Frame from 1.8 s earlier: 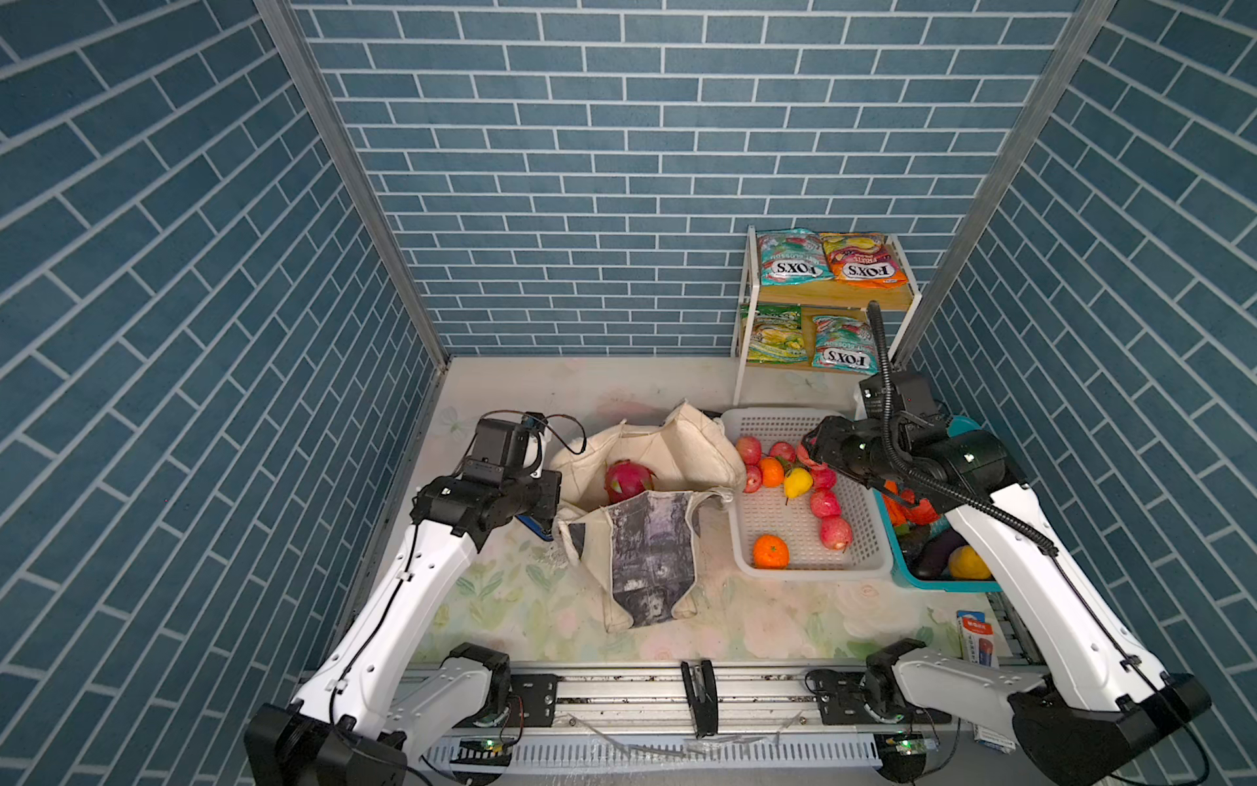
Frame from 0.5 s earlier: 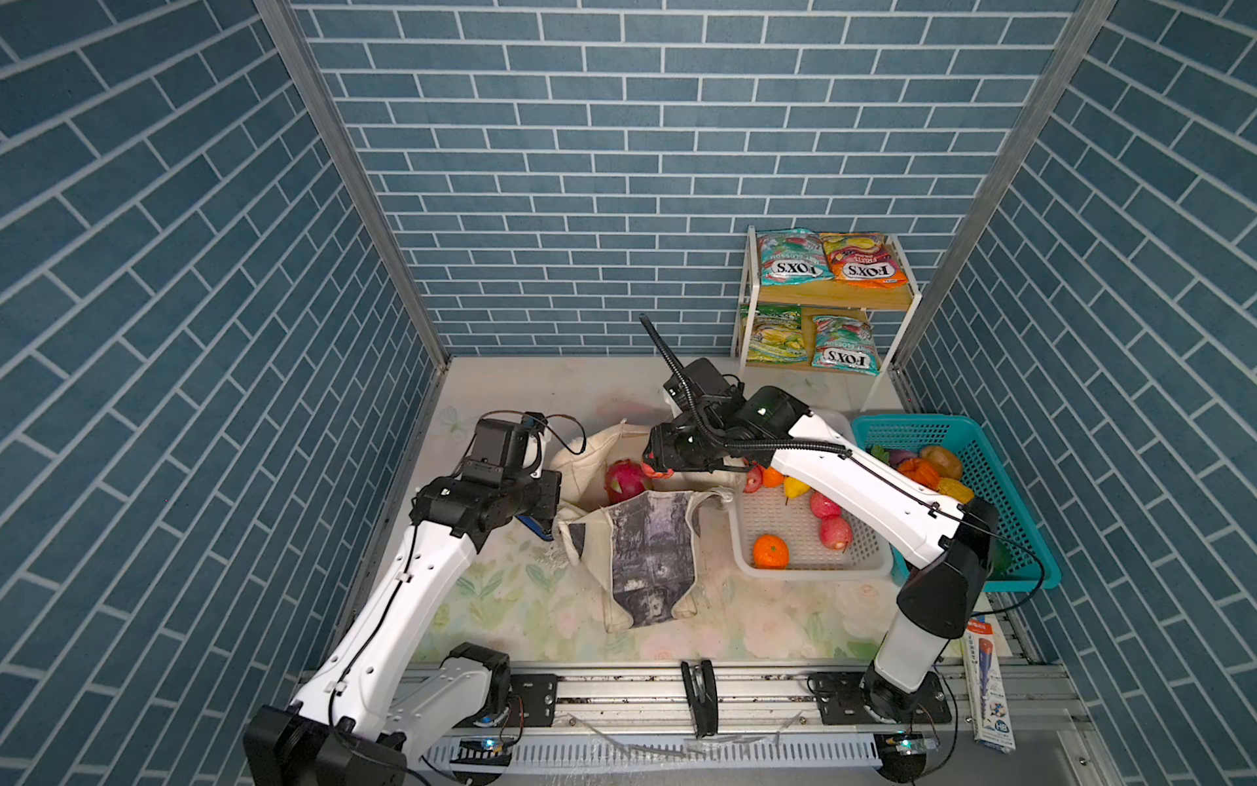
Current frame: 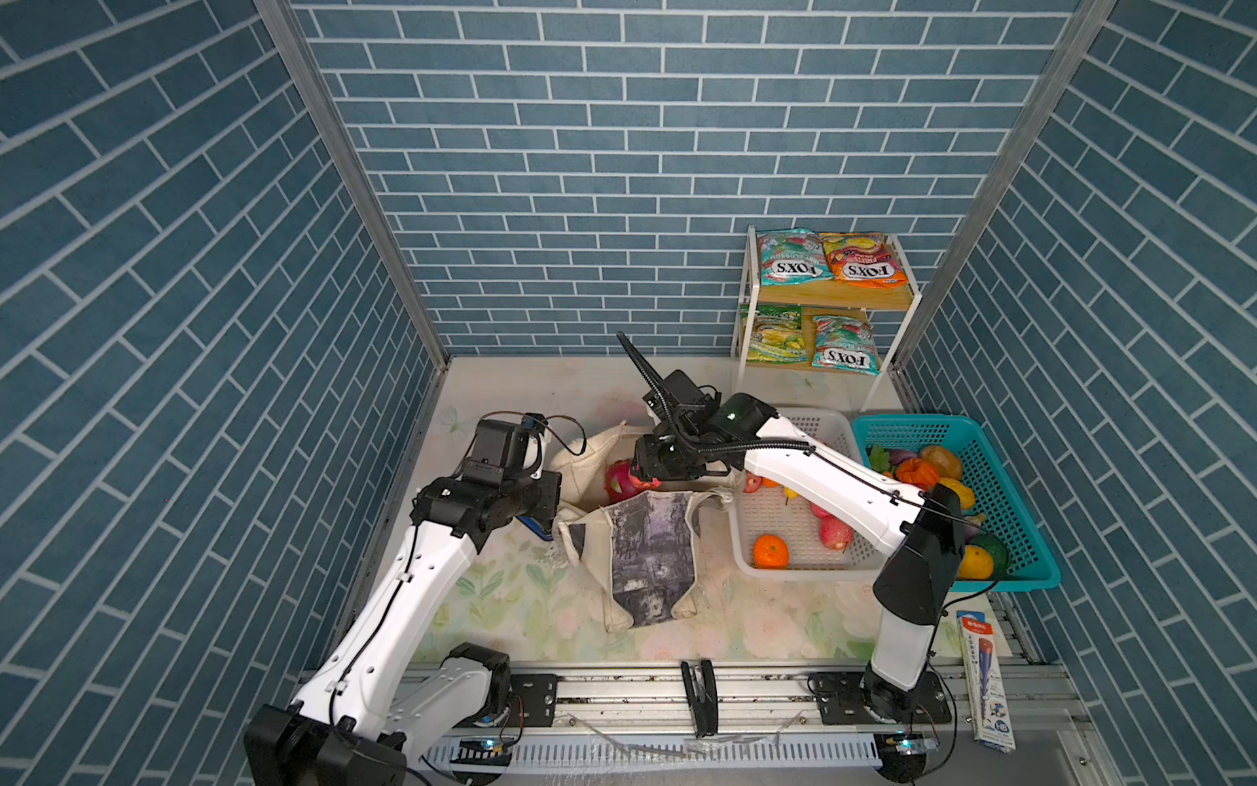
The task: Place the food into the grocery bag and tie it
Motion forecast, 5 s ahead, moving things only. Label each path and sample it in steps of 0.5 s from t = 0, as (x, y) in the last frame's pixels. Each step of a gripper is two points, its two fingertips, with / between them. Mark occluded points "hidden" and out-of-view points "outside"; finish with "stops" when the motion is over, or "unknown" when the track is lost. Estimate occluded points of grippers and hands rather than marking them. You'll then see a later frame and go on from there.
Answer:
robot's right gripper: (632, 471)/(658, 470) (628, 478)/(658, 476) (631, 453)/(675, 450) (756, 406)/(801, 415) (805, 482)/(850, 492) (813, 522)/(857, 530) (814, 531)/(857, 534) (814, 533)/(857, 534) (812, 533)/(851, 532) (813, 533)/(843, 533) (816, 509)/(847, 513)

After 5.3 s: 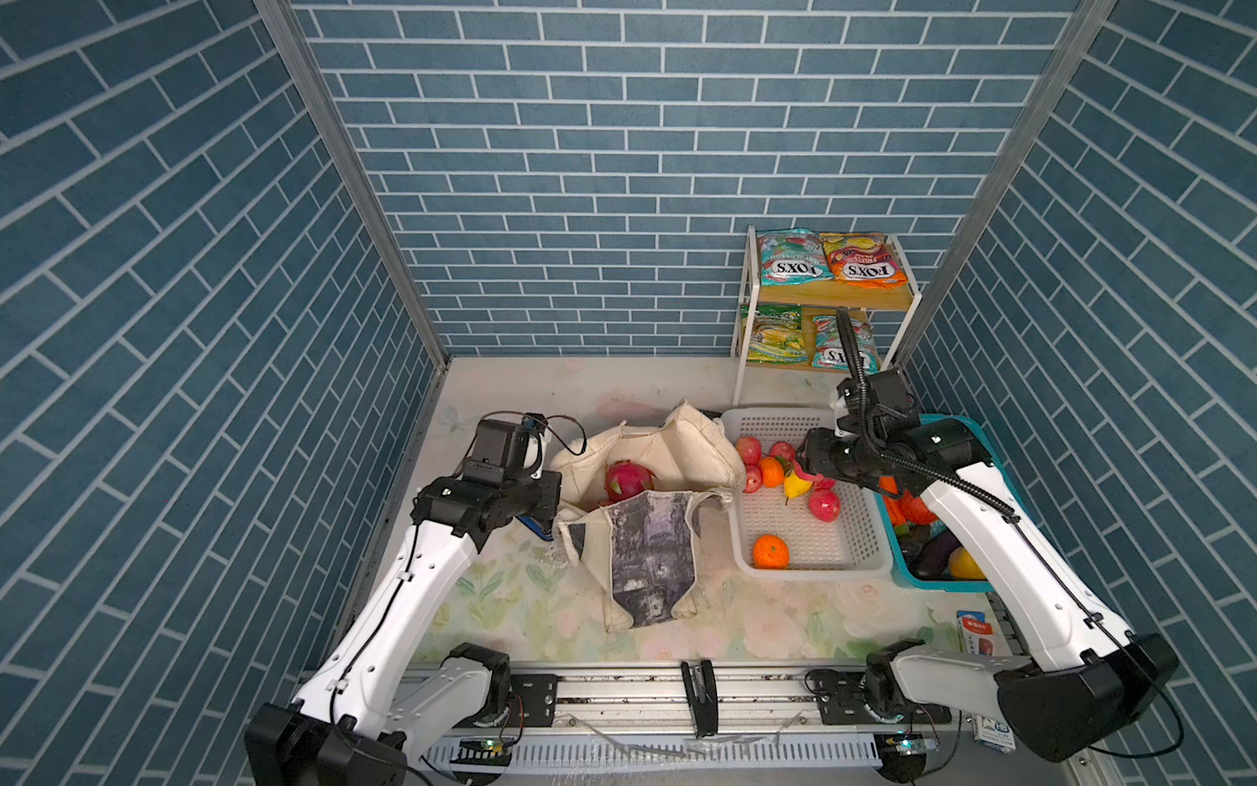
red apple: (809, 464) (676, 419) (634, 450) (637, 465) (638, 473) (642, 485) hidden hidden hidden hidden hidden
robot's right gripper: (797, 456)/(826, 463) (663, 413)/(690, 412) (621, 450)/(648, 445) (624, 466)/(651, 460) (627, 471)/(655, 465) (628, 465)/(669, 456) (767, 412)/(819, 412) (910, 466)/(972, 489) (943, 508)/(1004, 541) (950, 538)/(1006, 577) (949, 536)/(998, 572)

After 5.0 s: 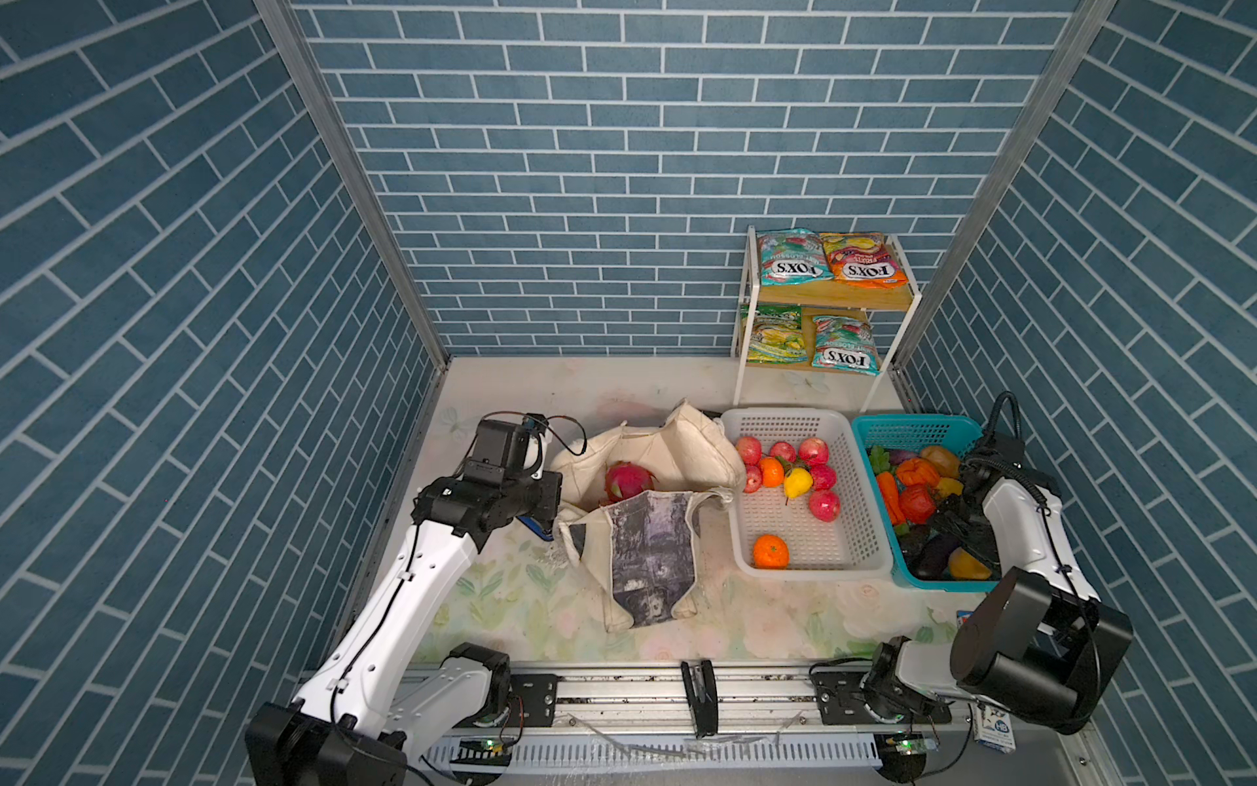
yellow potato: (970, 562) (970, 562) (967, 562) (963, 562) (960, 562) (956, 559) (949, 545) (920, 494) (802, 433) (684, 430) (639, 448)
robot's right gripper: (950, 536)/(998, 572) (955, 533)/(996, 567) (950, 539)/(984, 569) (955, 542)/(977, 561) (951, 543)/(982, 569) (948, 550)/(974, 572) (944, 539)/(967, 561) (928, 481)/(946, 502) (797, 419)/(815, 429) (680, 423)/(699, 426) (630, 446)/(649, 443)

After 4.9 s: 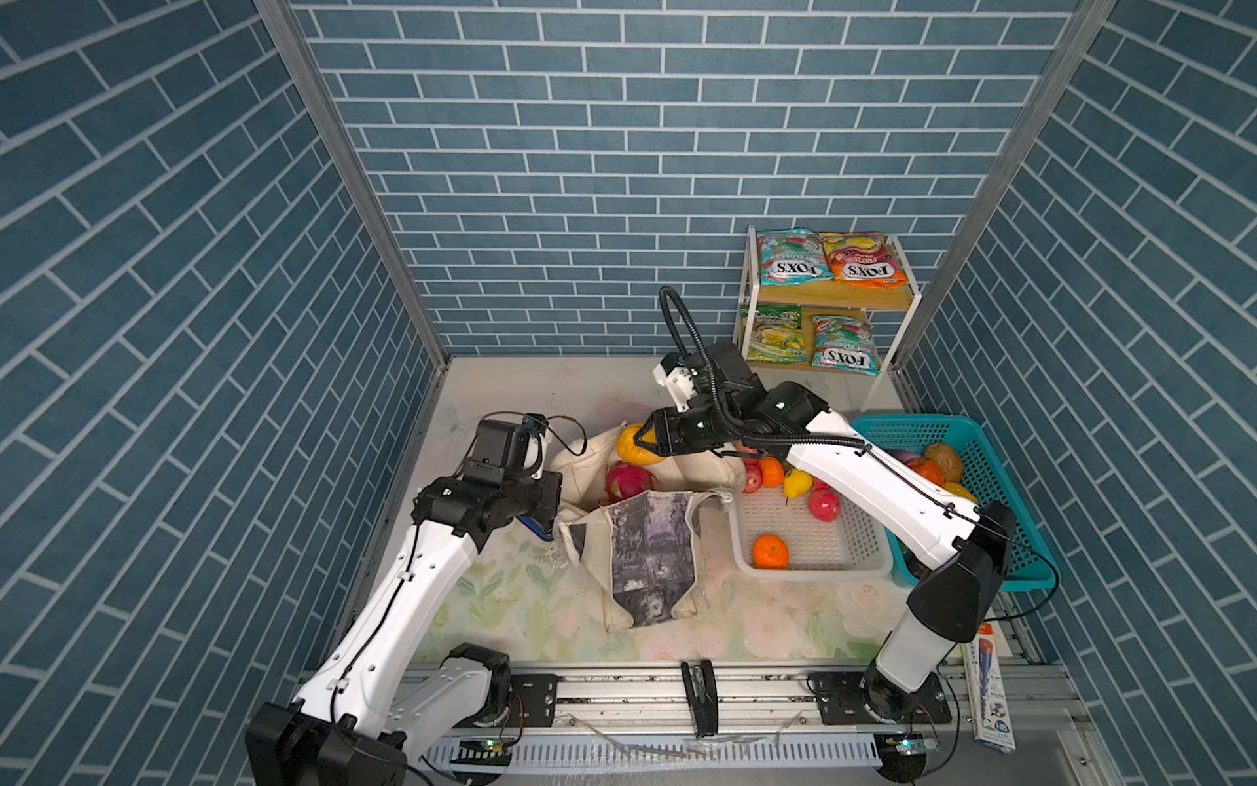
robot's right gripper: (637, 440)/(655, 438) (627, 464)/(645, 460) (627, 471)/(645, 467) (618, 470)/(661, 459) (640, 436)/(687, 423) (790, 401)/(849, 405) (895, 456)/(951, 484) (931, 484)/(979, 517) (924, 481)/(967, 517) (916, 483)/(954, 520) (911, 485)/(948, 521)

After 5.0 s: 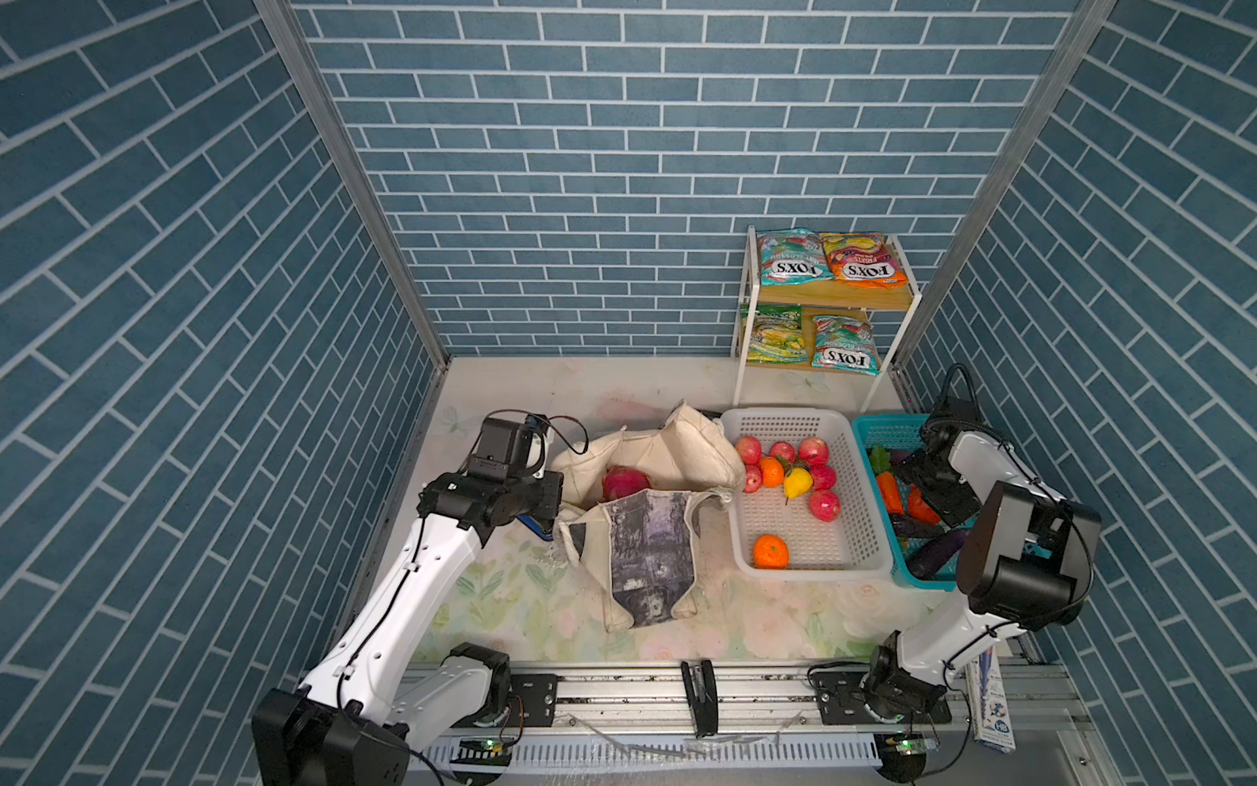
red tomato: (925, 505) (928, 503) (931, 500) (935, 488) (893, 449) (769, 418) (669, 432) (638, 458) (640, 464) stops
robot's right gripper: (911, 485)/(948, 521) (912, 493)/(947, 528) (914, 497)/(939, 523) (930, 482)/(955, 511) (880, 443)/(904, 471) (756, 411)/(785, 424) (644, 443)/(674, 441) (627, 470)/(657, 462) (628, 478)/(658, 469) stops

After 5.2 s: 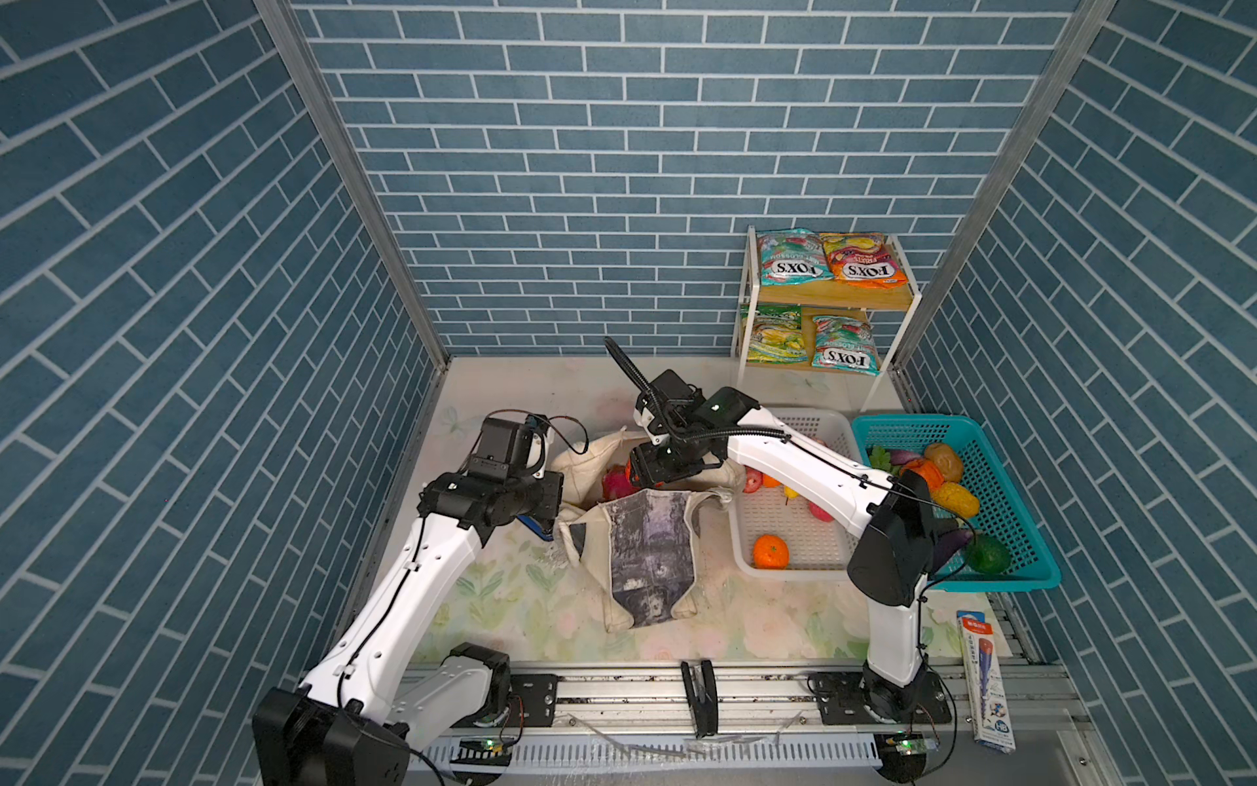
red tomato: (648, 472) (665, 488) stops
robot's right gripper: (632, 482)/(662, 473) (625, 486)/(670, 472) (676, 434)/(727, 413) (820, 413)/(879, 415) (908, 444)/(957, 474) (922, 466)/(954, 506) (922, 472)/(939, 511) (917, 460)/(931, 499) (917, 459)/(929, 495) (917, 466)/(925, 490) (930, 447)/(937, 472)

